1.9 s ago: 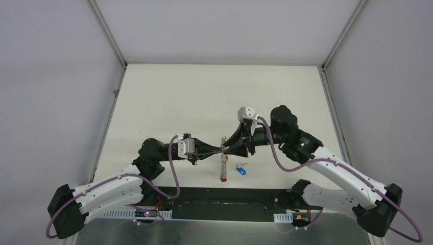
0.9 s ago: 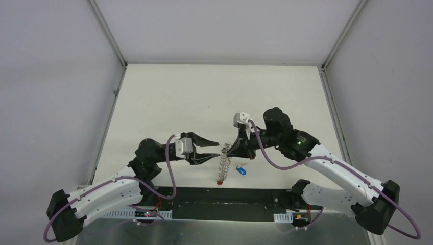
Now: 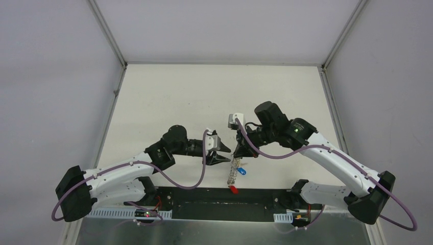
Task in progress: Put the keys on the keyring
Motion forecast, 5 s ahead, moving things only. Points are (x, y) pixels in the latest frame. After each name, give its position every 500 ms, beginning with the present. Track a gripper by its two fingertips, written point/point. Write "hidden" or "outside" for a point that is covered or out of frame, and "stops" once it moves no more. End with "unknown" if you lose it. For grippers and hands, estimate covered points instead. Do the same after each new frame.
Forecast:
large metal keyring disc: (234, 166) (233, 165) (232, 164) (230, 161) (229, 158) (227, 160) (228, 163) (232, 165) stops
red-tagged key: (233, 190) (229, 186) (227, 184) (229, 182) (230, 181) (225, 182) (227, 183) (230, 186) (225, 187) (229, 185) (230, 187)
robot's left gripper: (232, 150)/(232, 158) (235, 152)/(235, 156) (234, 155)/(234, 155) (228, 152)/(228, 152) (228, 150)/(228, 150) (228, 150)/(228, 150) (225, 143)/(226, 150) (229, 148)/(230, 155) (231, 151)/(231, 159) (233, 156)/(233, 158) (233, 155)/(233, 155)

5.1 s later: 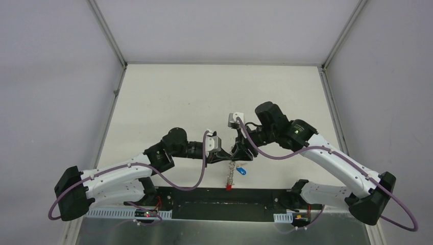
large metal keyring disc: (231, 167) (228, 164) (225, 162) (225, 162) (225, 162) (220, 162) stops
red-tagged key: (229, 187) (225, 186) (223, 185) (223, 184) (223, 185) (216, 184) (218, 182) (219, 182) (219, 183) (218, 183) (211, 181)
robot's left gripper: (232, 156)/(232, 156) (226, 155)/(226, 155) (225, 153)/(225, 153) stops

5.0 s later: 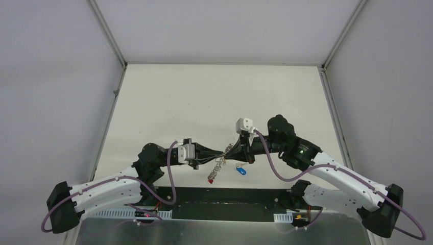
large metal keyring disc: (221, 162) (220, 163) (217, 161) (218, 155) (217, 149) (213, 145) (208, 142) stops
red-tagged key: (210, 181) (216, 183) (206, 179) (209, 173) (215, 165) (217, 158) (220, 151) (221, 148) (221, 148) hidden hidden
yellow-tagged key: (224, 161) (225, 156) (225, 154) (225, 147) (220, 143) (211, 142) (203, 142) (200, 148) stops
black-tagged key: hidden hidden (227, 156) hidden hidden hidden hidden hidden hidden hidden (197, 136)
robot's left gripper: (223, 152)/(223, 152) (224, 153)/(224, 153) (218, 152)/(218, 152) (219, 147)/(219, 147) (222, 124)/(222, 124) (215, 121)/(215, 121) (196, 134)/(198, 134) (181, 142)/(197, 140) (184, 148)/(201, 143) (186, 153)/(199, 145) (195, 151)/(197, 149)
robot's right gripper: (224, 157)/(224, 157) (224, 159)/(225, 152) (231, 161)/(234, 139) (228, 157)/(234, 137) (230, 141)/(242, 129) (231, 143)/(245, 134) (230, 144)/(244, 137) (232, 145)/(247, 139) (227, 147)/(242, 146) (218, 152)/(233, 153) (217, 152)/(231, 153)

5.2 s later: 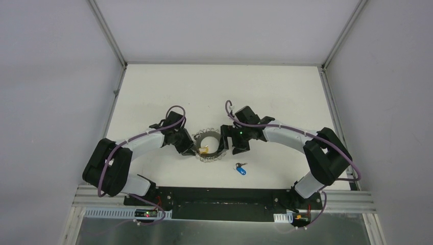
robot's left gripper: (197, 153)/(199, 151) (192, 153)/(201, 148) (191, 154)/(201, 149) (199, 161)/(206, 158) (198, 161)/(204, 159) (198, 165)/(202, 163) (200, 166)/(204, 164) (194, 160)/(196, 159) (191, 164)/(194, 162) (195, 160)/(197, 159) (216, 154)/(219, 154)
robot's right gripper: (218, 152)/(232, 153) (221, 154)/(234, 154) (222, 156)/(232, 156) (222, 159)/(229, 159) (220, 161)/(225, 160) (223, 163)/(228, 162) (216, 164)/(221, 162) (215, 165)/(218, 163) (212, 162)/(215, 161) (216, 164)/(222, 161) (229, 154)/(233, 154)

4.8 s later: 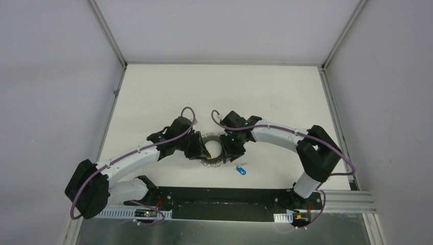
yellow-tagged key: (207, 156) (208, 157) hidden hidden hidden hidden hidden hidden hidden hidden (212, 166)
robot's left gripper: (208, 156)/(210, 156) (218, 155)/(221, 154) (219, 159)/(221, 158) (219, 161)/(221, 161) (220, 160)/(220, 160) (220, 160)/(221, 160) (220, 160)/(221, 160) (222, 156)/(222, 156) (224, 144)/(224, 144) (219, 143)/(219, 143) (218, 141)/(218, 141)
robot's right gripper: (224, 162)/(229, 160) (231, 155)/(236, 156) (231, 155)/(236, 156) (231, 155)/(236, 155) (231, 155)/(236, 155) (230, 152)/(237, 152) (229, 152)/(237, 152) (229, 149)/(240, 148) (232, 146)/(239, 142) (224, 146)/(231, 140) (219, 148)/(228, 139)

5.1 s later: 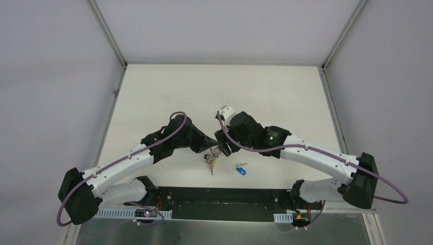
large metal keyring disc: (215, 153) (216, 153) (217, 154) (217, 155) (218, 151) (219, 150) (218, 150) (218, 149) (218, 150) (219, 155) (222, 159)
yellow-tagged key: (212, 166) (213, 167) (215, 168) (214, 167) (213, 167) (213, 167) (213, 166) (213, 165) (217, 166) (223, 167) hidden
black-tagged key: (206, 157) (208, 158) (210, 160) (210, 160) (210, 159) (210, 158) (210, 158) (209, 158) (211, 159) (221, 164) (232, 172)
robot's left gripper: (218, 141)/(218, 141) (218, 141)/(218, 141) (218, 140)/(218, 140) (218, 140)/(218, 140) (217, 141)/(217, 141) (217, 142)/(217, 142) (216, 143)/(216, 143) (216, 142)/(216, 142) (216, 143)/(216, 143) (209, 140)/(215, 132) (205, 131)/(214, 134)
robot's right gripper: (219, 147)/(229, 138) (224, 145)/(232, 139) (220, 144)/(226, 138) (216, 147)/(219, 144) (222, 146)/(226, 144) (216, 148)/(220, 148) (218, 148)/(220, 149) (217, 148)/(219, 149) (219, 150)/(219, 150) (223, 147)/(223, 147) (224, 150)/(224, 150)

